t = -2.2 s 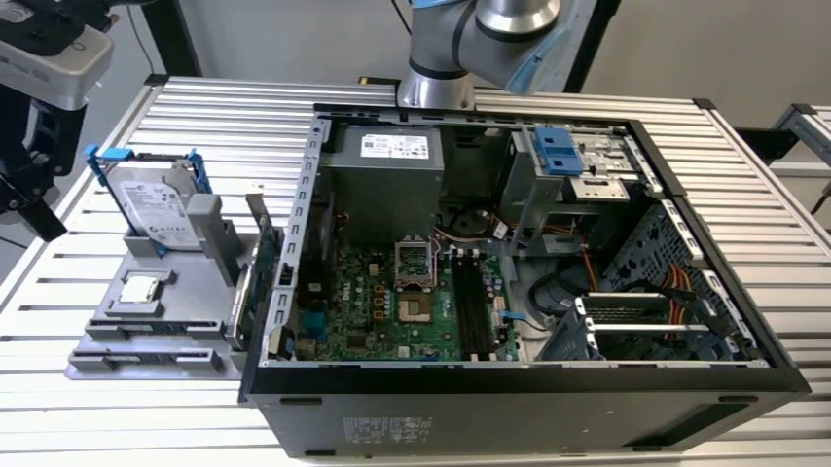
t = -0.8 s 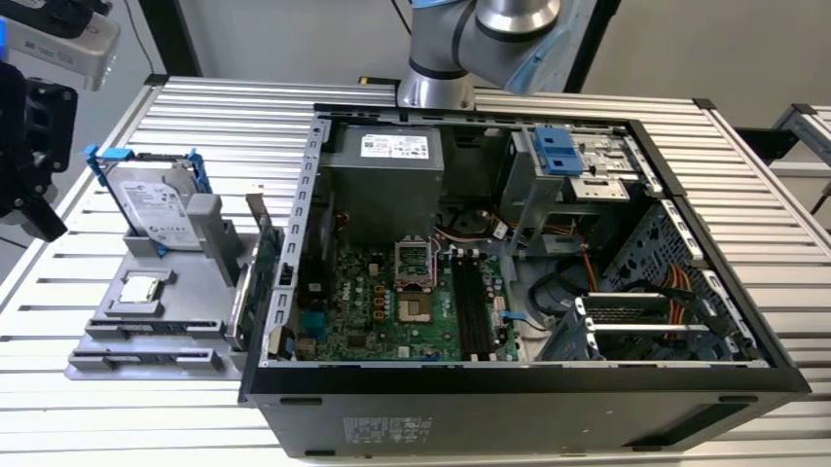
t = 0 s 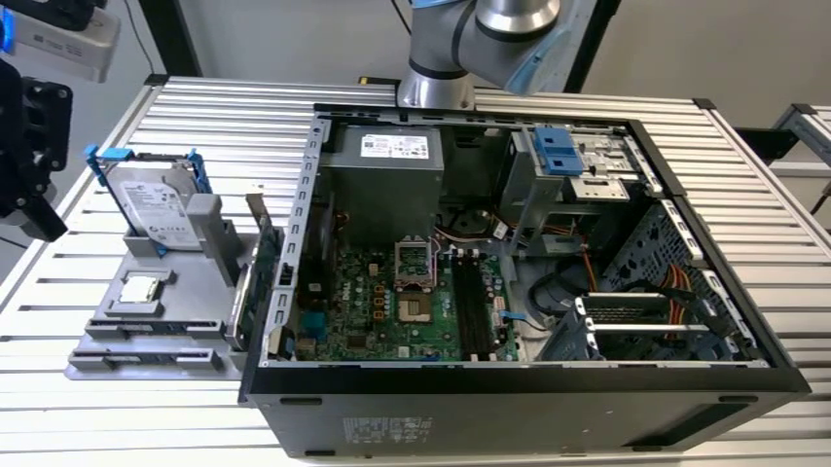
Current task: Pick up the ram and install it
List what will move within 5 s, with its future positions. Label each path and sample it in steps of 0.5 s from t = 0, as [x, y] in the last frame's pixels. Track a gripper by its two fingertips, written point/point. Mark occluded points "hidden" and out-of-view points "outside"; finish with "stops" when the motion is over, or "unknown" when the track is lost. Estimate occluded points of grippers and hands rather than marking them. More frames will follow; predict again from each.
gripper: [52, 232]/[52, 232] [52, 232]/[52, 232] [52, 233]/[52, 233] [52, 233]/[52, 233] [52, 233]/[52, 233] [52, 233]/[52, 233] [53, 234]/[53, 234] [53, 234]/[53, 234] [52, 234]/[52, 234] [52, 234]/[52, 234] [66, 182]/[15, 269]

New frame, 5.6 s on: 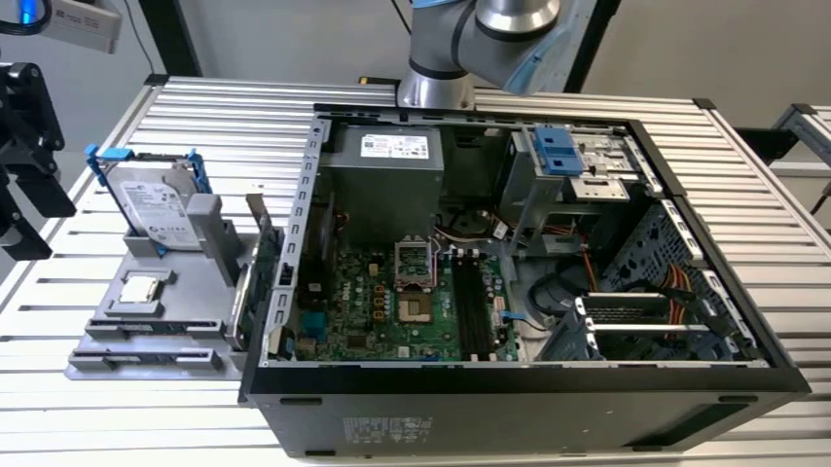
gripper: [66, 182]/[15, 269] [68, 184]/[18, 271] [71, 185]/[21, 272] [73, 186]/[24, 273] [75, 188]/[27, 274] [78, 190]/[30, 275] [79, 191]/[33, 276] stops

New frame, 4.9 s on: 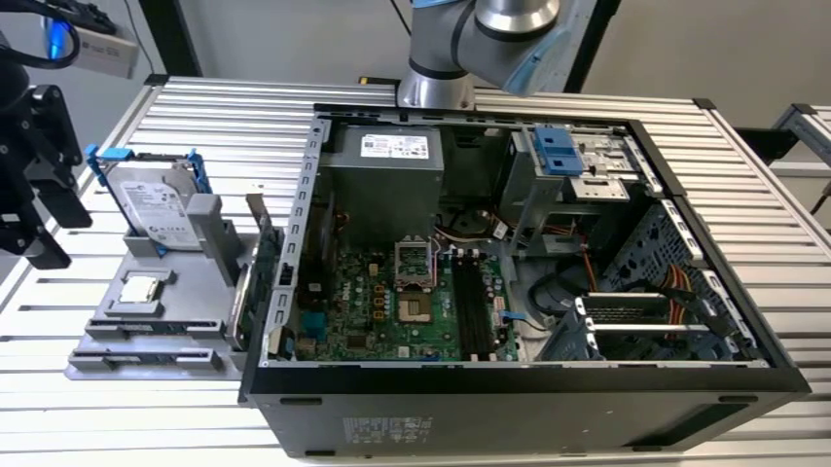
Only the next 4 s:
gripper: [82, 194]/[37, 279] [84, 196]/[39, 280] [85, 197]/[40, 281] [86, 199]/[42, 282] [88, 201]/[45, 285] [92, 204]/[46, 288] [97, 208]/[46, 291] [101, 210]/[47, 293] [103, 211]/[50, 293]

